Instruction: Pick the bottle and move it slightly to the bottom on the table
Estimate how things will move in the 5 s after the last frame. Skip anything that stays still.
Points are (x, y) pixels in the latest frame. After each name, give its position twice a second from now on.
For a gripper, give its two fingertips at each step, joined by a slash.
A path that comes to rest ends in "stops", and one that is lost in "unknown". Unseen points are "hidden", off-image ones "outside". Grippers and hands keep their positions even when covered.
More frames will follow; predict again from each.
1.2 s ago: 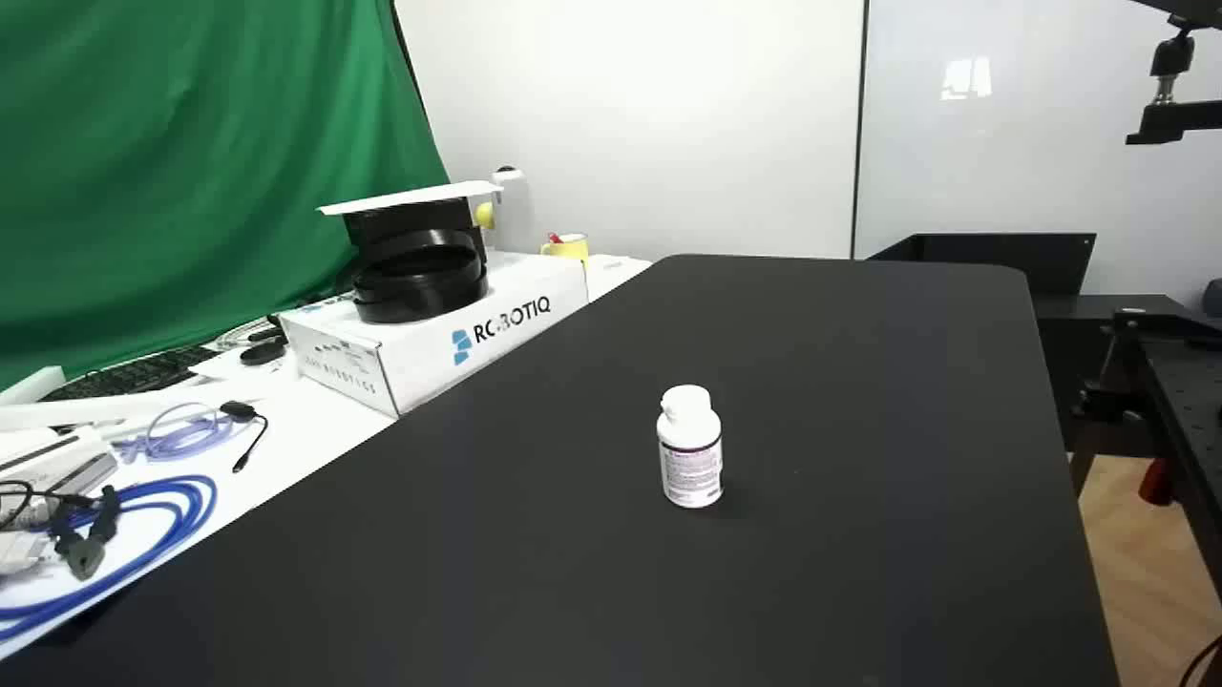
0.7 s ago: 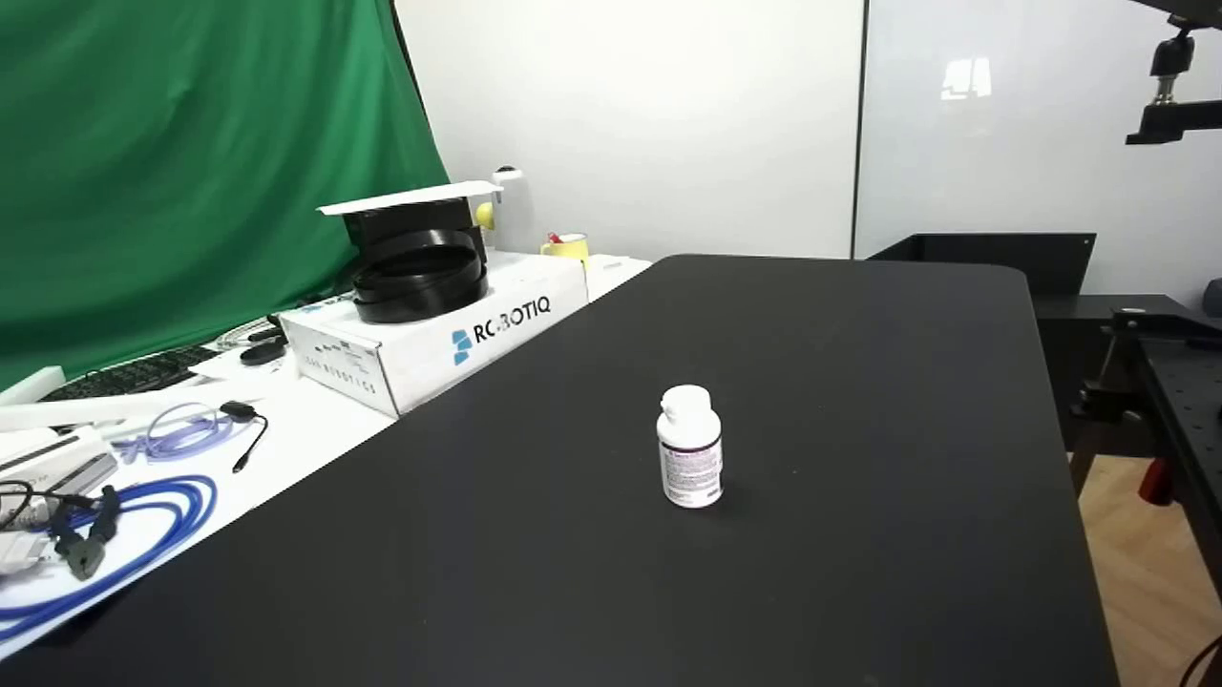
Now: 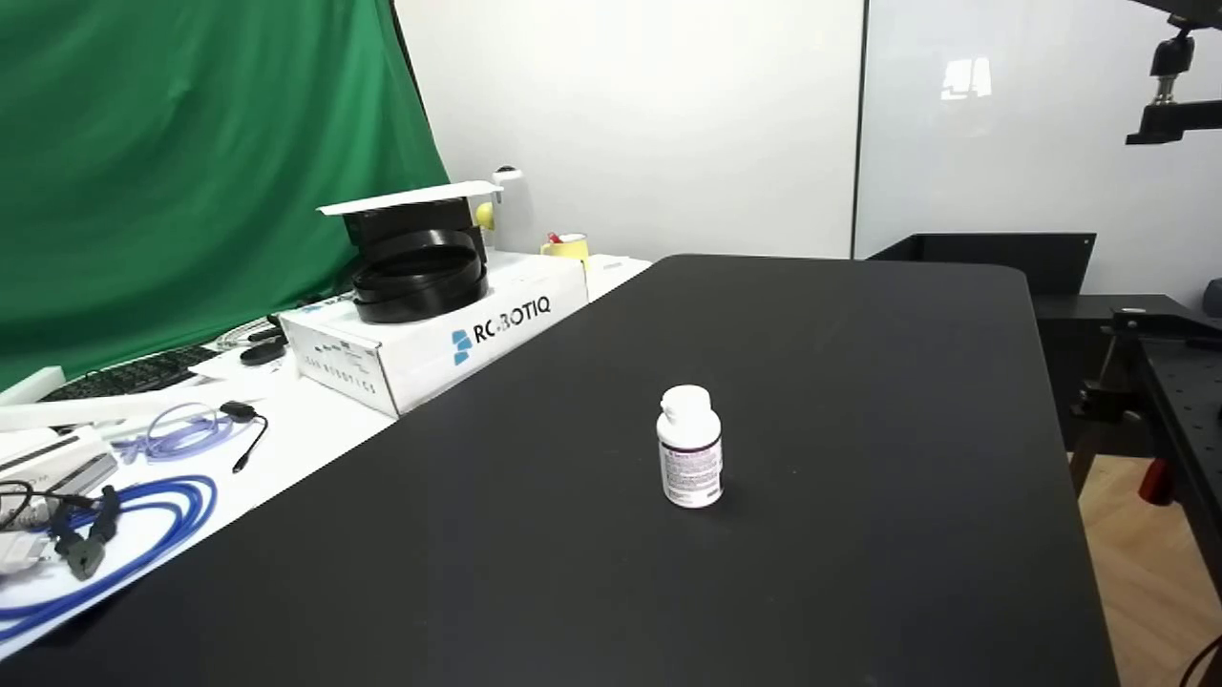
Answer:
gripper: outside outside (743, 103)/(763, 125) (698, 148)/(714, 176) (685, 158)/(699, 187) (646, 226)/(654, 264) (656, 294)/(670, 344) (685, 327)/(700, 380) (689, 354)/(701, 408) (690, 383)/(698, 427) (694, 398)/(698, 425)

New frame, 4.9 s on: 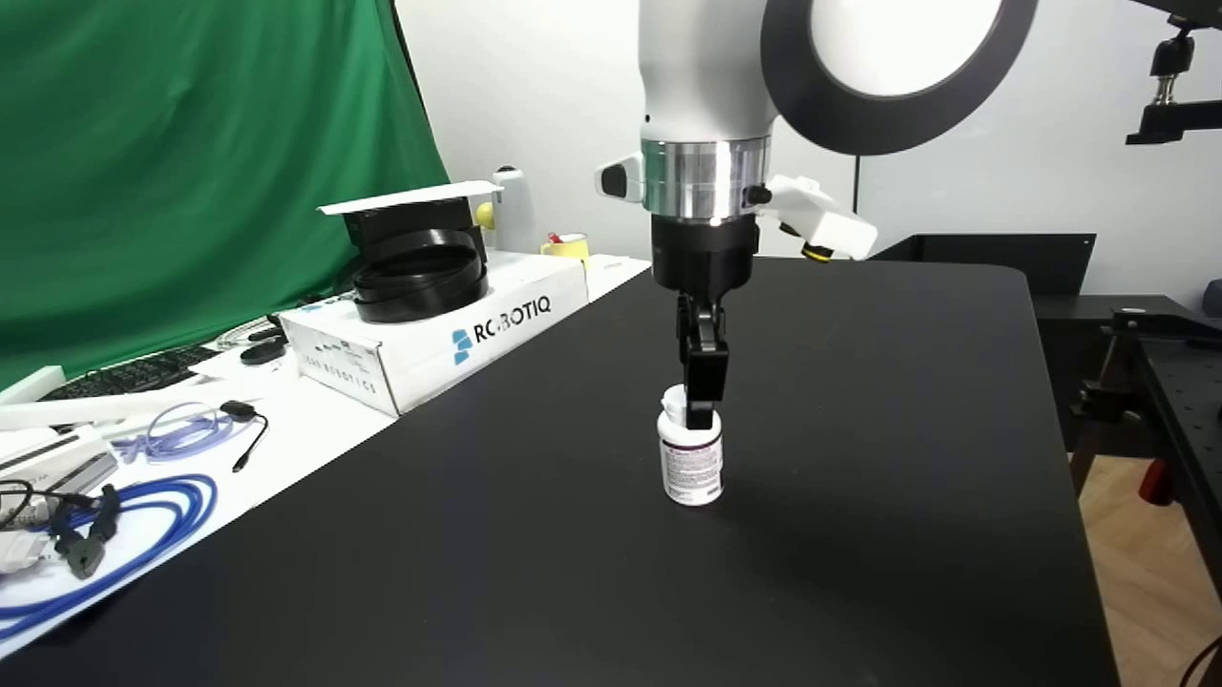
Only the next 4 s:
white pill bottle: (689, 447) (700, 405) (745, 347) (841, 351) (834, 378) (844, 429) (845, 451) (854, 470) (857, 471)
gripper: (694, 400)/(698, 427) (701, 356)/(704, 381) (745, 296)/(751, 321) (845, 293)/(857, 320) (838, 316)/(846, 344) (849, 374)/(858, 404) (847, 395)/(858, 427) (855, 416)/(868, 449) (850, 399)/(870, 456)

